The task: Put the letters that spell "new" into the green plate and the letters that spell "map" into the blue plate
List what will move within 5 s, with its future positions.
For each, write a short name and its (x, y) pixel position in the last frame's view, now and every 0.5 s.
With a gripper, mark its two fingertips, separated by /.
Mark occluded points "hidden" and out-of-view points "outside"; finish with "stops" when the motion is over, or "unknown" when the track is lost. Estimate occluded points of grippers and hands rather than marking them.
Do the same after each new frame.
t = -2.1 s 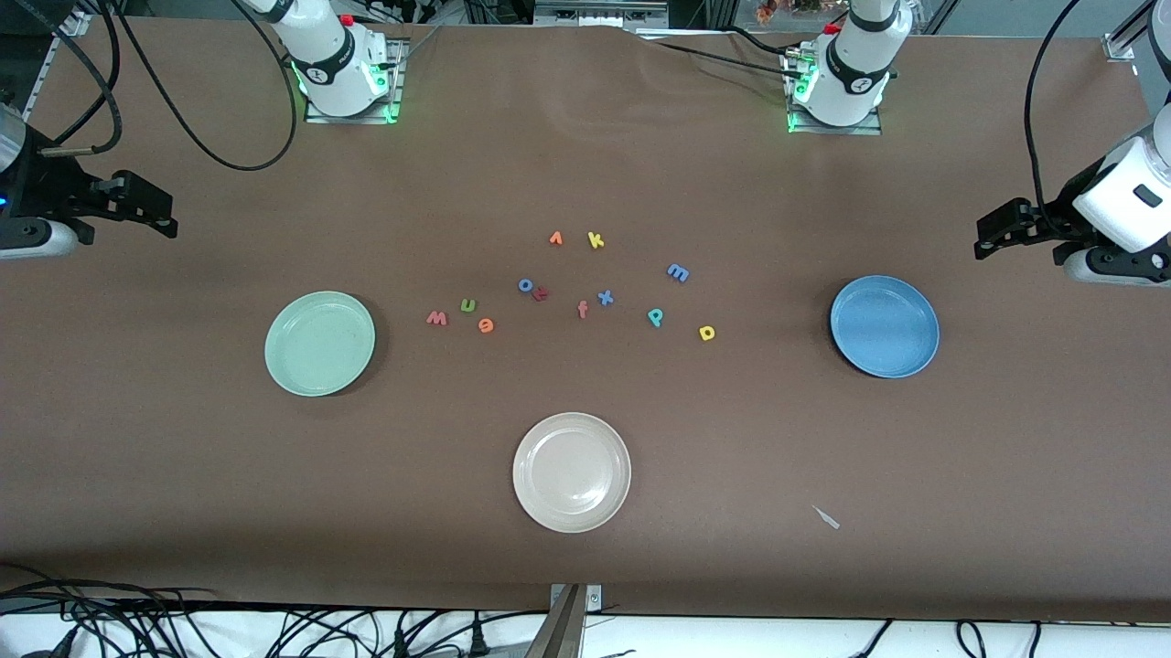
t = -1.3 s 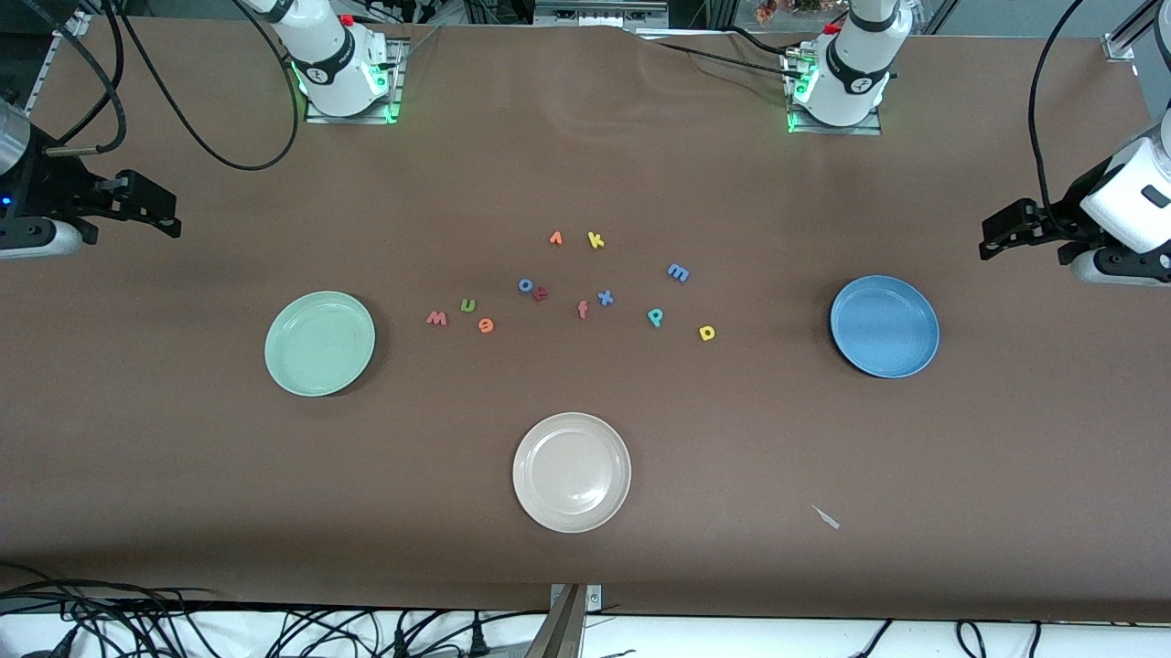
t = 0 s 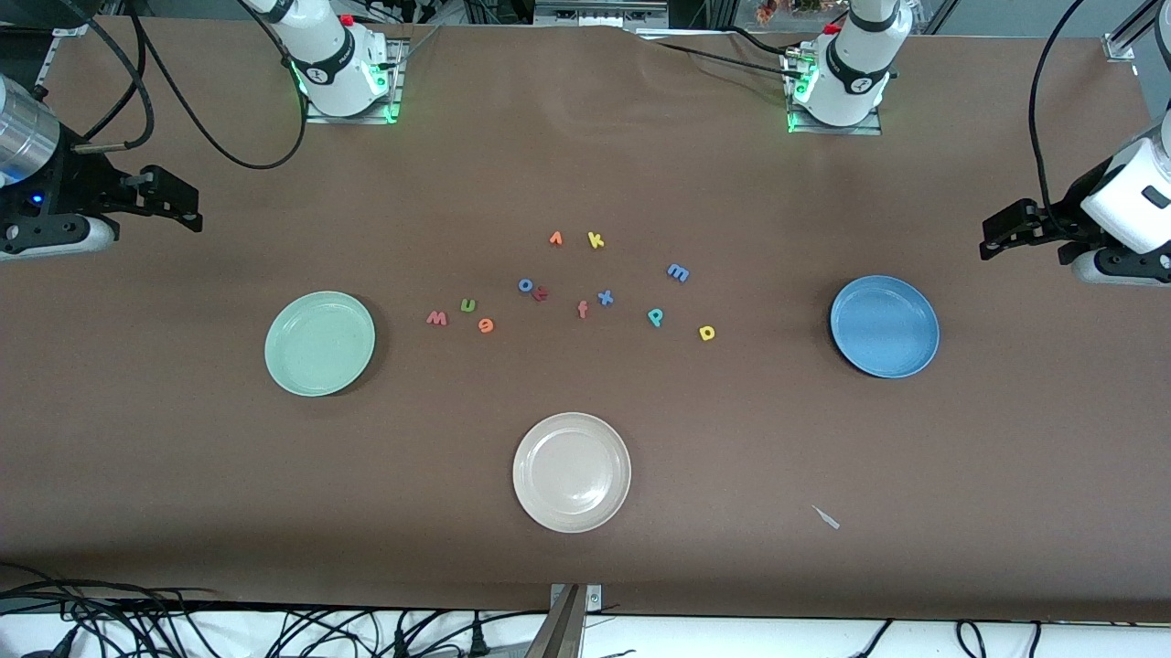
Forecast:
robot's left gripper: (985, 252)/(1057, 256) (985, 252)/(1057, 256) (984, 252)/(1057, 256) (981, 252)/(1053, 256) (979, 252)/(1052, 257) (982, 253)/(1055, 257) (983, 253)/(1055, 257) (982, 253)/(1055, 257) (967, 263)/(1037, 267) (876, 276)/(941, 275) (779, 282)/(836, 267)
robot's right gripper: (122, 233)/(197, 225) (123, 232)/(198, 224) (124, 232)/(198, 224) (124, 232)/(198, 224) (126, 232)/(200, 225) (126, 232)/(200, 225) (127, 232)/(201, 225) (129, 232)/(203, 224) (158, 244)/(227, 236) (249, 270)/(310, 271) (329, 287)/(386, 291)

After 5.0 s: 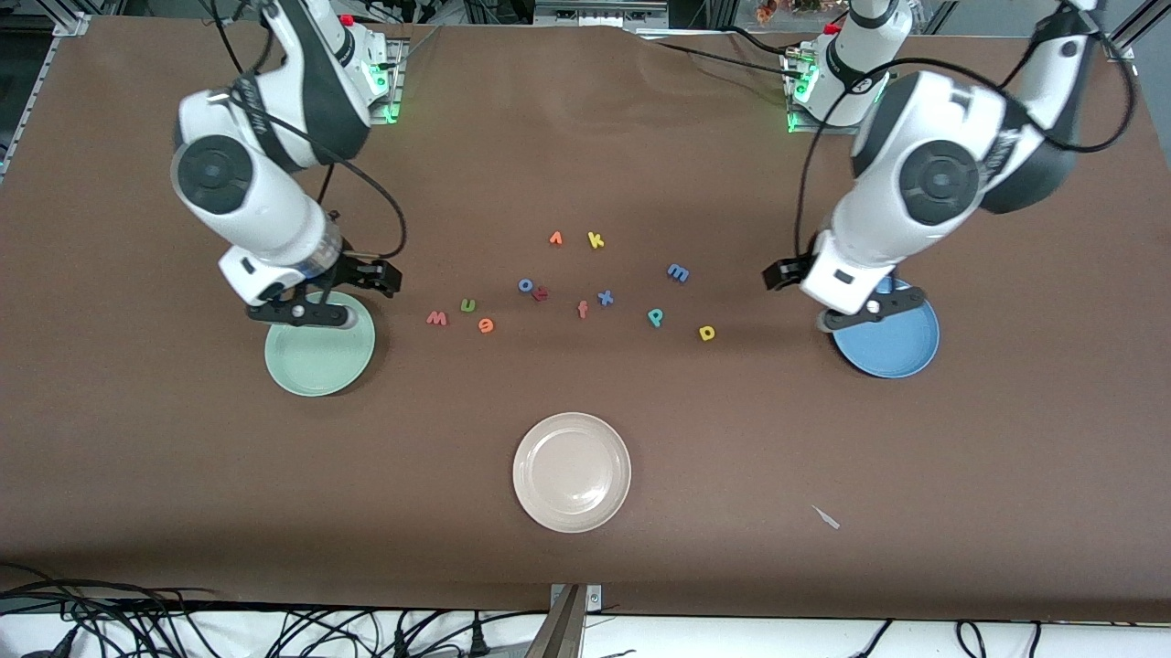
robot's left gripper: (774, 282)/(830, 267) (694, 277)/(739, 256) (673, 274)/(708, 246) (662, 282)/(692, 252) (662, 283)/(687, 256) (666, 283)/(680, 268) (670, 281)/(678, 273) (695, 279)/(706, 271) (771, 296)/(785, 293) (849, 310)/(864, 313) (869, 310)/(891, 319)
robot's right gripper: (332, 288)/(388, 293) (372, 305)/(424, 307) (407, 314)/(456, 311) (418, 326)/(464, 322) (406, 325)/(451, 323) (406, 324)/(450, 322) (414, 323)/(450, 322) (421, 323)/(449, 323) (424, 324)/(446, 323) (426, 325)/(445, 324) (372, 337)/(393, 335)

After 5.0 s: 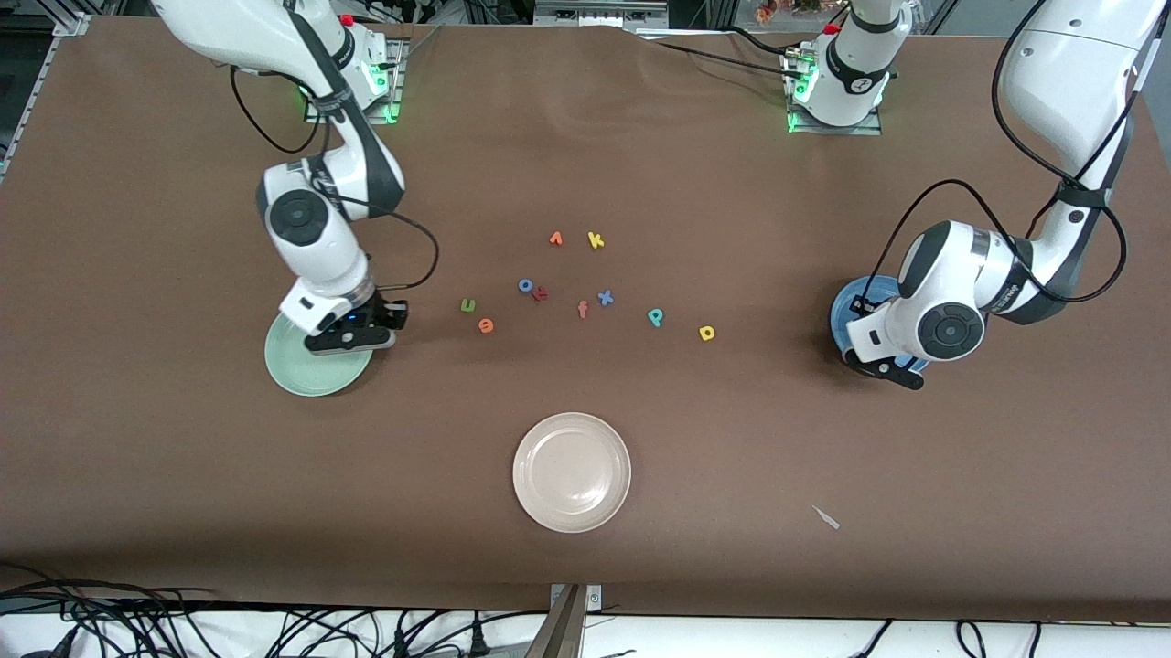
robot's left gripper: (868, 310)/(892, 320) (800, 318)/(846, 333) (707, 336)/(755, 334) (679, 331)/(723, 324) (687, 333)/(722, 327) (696, 334)/(714, 331) (715, 332)/(729, 330) (804, 336)/(819, 338) (889, 328)/(903, 334) (866, 317)/(905, 334) (771, 322)/(820, 323)
robot's right gripper: (367, 338)/(388, 336) (305, 342)/(327, 339) (318, 338)/(356, 333) (389, 319)/(425, 320) (441, 297)/(476, 303) (445, 299)/(479, 305) (452, 300)/(482, 305) (455, 301)/(479, 305) (457, 302)/(478, 306) (461, 304)/(474, 306) (419, 315)/(433, 316)

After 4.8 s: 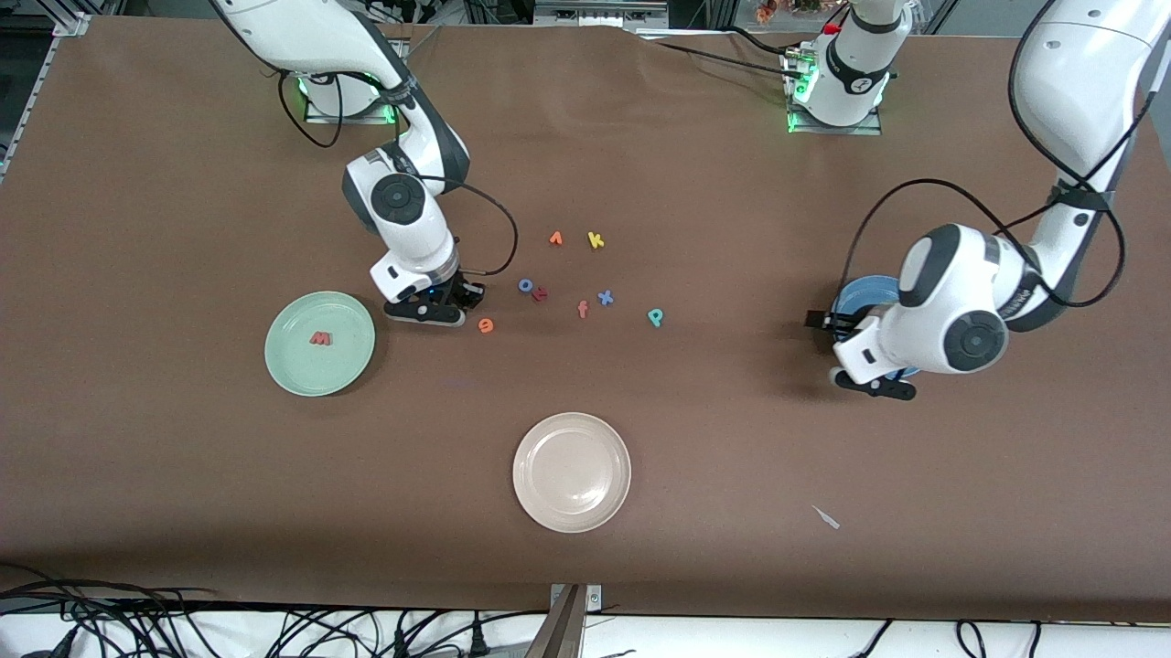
teal letter p: (655, 316) (655, 316) (655, 316) hidden hidden hidden hidden hidden hidden hidden (873, 342)
robot's left gripper: (811, 320)/(859, 330) (710, 316)/(757, 309) (642, 307)/(685, 291) (637, 325)/(677, 307) (640, 321)/(667, 309) (646, 319)/(661, 312) (648, 319)/(660, 313) (696, 328)/(710, 323) (798, 332)/(814, 333) (876, 328)/(891, 334) (885, 318)/(925, 333)
robot's right gripper: (448, 310)/(460, 311) (356, 325)/(370, 324) (321, 327)/(345, 325) (345, 322)/(382, 320) (409, 315)/(445, 320) (460, 319)/(491, 331) (467, 320)/(497, 333) (473, 322)/(496, 332) (479, 325)/(491, 330) (469, 328)/(482, 333) (407, 331)/(422, 334)

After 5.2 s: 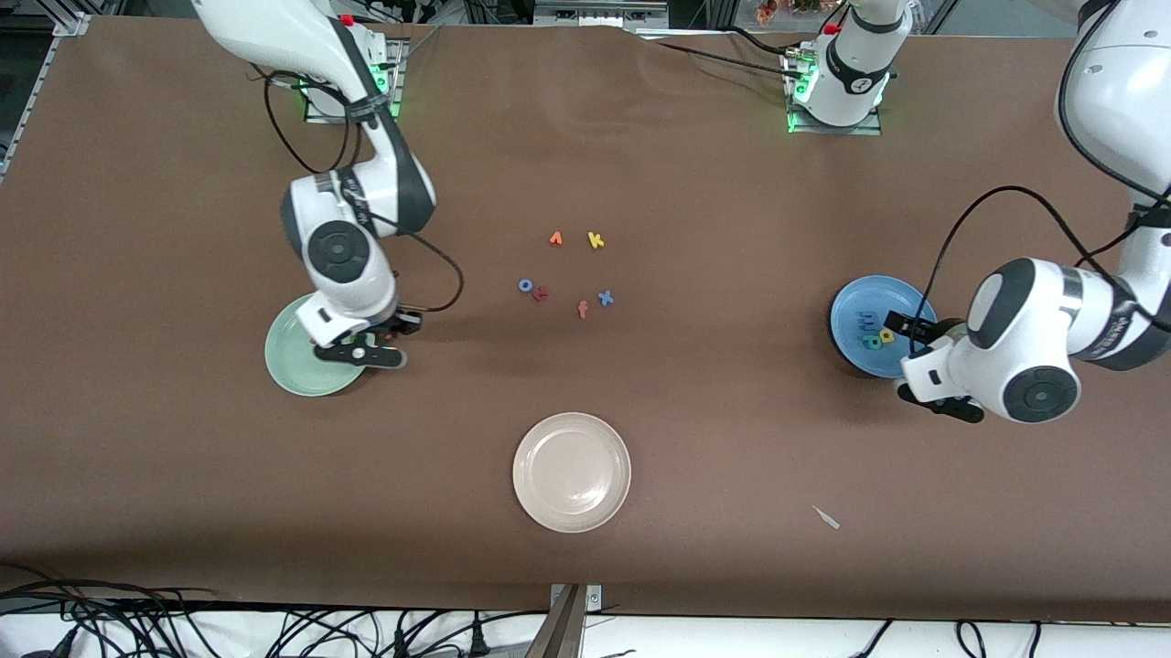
robot's left gripper: (899, 317)/(951, 334) (928, 325)/(984, 339) (969, 296)/(1038, 303) (1008, 230)/(1086, 237) (995, 220)/(1070, 227) stops
robot's right gripper: (374, 331)/(389, 333) (317, 323)/(334, 323) (307, 321)/(344, 321) (297, 322)/(343, 321) (265, 311)/(325, 307) (233, 288)/(300, 281) (187, 259)/(256, 250) (181, 233)/(249, 224) (165, 223)/(236, 217) stops

